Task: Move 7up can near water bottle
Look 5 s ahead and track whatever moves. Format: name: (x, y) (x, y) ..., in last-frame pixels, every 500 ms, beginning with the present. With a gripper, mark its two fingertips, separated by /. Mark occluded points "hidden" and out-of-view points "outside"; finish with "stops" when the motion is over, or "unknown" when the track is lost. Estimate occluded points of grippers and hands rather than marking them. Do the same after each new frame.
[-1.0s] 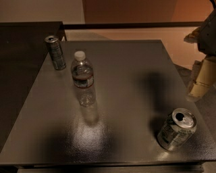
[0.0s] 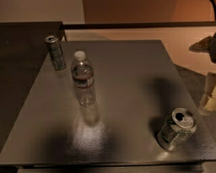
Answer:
7up can: (176, 130) (176, 130) (176, 130) (176, 130) (176, 130) (173, 123) (170, 116) (164, 106) (151, 90) (137, 87) (124, 83)
robot gripper: (189, 49)/(202, 113) (190, 63)/(209, 133) (190, 76)/(215, 154) (179, 86)/(200, 167) (166, 98)/(183, 161) (163, 96)/(176, 146) (159, 95)/(168, 131) (153, 88)/(158, 114) (141, 72)/(144, 96) (128, 70)/(129, 91) (115, 68)/(116, 87)

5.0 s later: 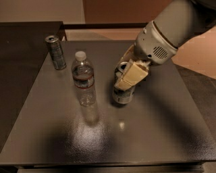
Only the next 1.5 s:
7up can: (124, 83) (116, 82) (109, 84) (109, 88)
robot gripper: (115, 68)/(116, 87) (107, 67)/(107, 86) (100, 70)/(101, 88) (100, 74)/(101, 92)

